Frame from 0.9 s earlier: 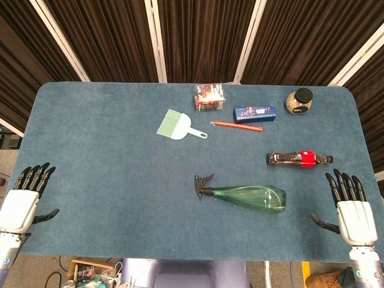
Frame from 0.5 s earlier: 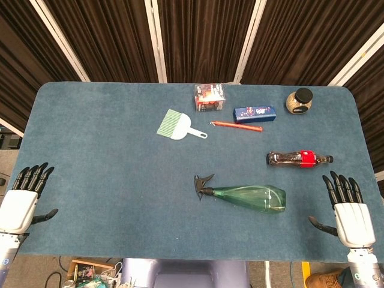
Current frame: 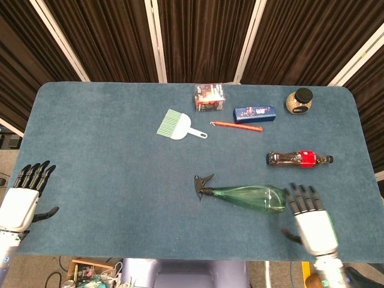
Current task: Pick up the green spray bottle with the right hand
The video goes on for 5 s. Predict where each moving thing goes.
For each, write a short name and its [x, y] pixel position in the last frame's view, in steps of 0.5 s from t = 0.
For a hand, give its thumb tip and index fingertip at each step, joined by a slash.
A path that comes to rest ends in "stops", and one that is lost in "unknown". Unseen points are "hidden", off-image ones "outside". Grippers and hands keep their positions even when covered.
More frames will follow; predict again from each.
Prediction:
green spray bottle: [247, 196] [247, 196] [247, 196] [247, 196] [249, 195] [249, 183] [248, 169] [251, 164] [258, 168] [255, 176] [256, 177]
left robot hand: [58, 208]/[55, 166] [47, 204]/[40, 161] [44, 202]/[35, 159] [42, 201]/[32, 158] [41, 200]/[30, 157] [42, 200]/[32, 157] [44, 200]/[33, 157] [47, 200]/[38, 158] [48, 200]/[40, 158] stops
right robot hand: [283, 230]/[285, 190] [243, 238]/[234, 202] [237, 220]/[228, 188] [230, 205]/[223, 175] [227, 196]/[223, 166] [228, 186]/[227, 159] [230, 173]/[234, 155] [239, 166]/[246, 150] [249, 167]/[257, 154] [248, 173]/[255, 160] [249, 176]/[264, 158]

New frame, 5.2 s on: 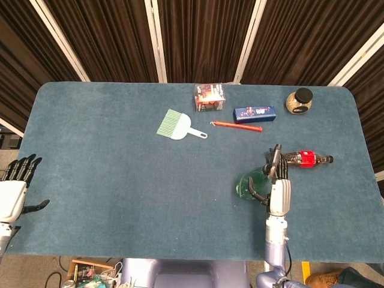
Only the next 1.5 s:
right robot hand: [250, 178]/[267, 157] [249, 184]/[269, 152] [267, 197]/[296, 158] [318, 205]/[342, 168]

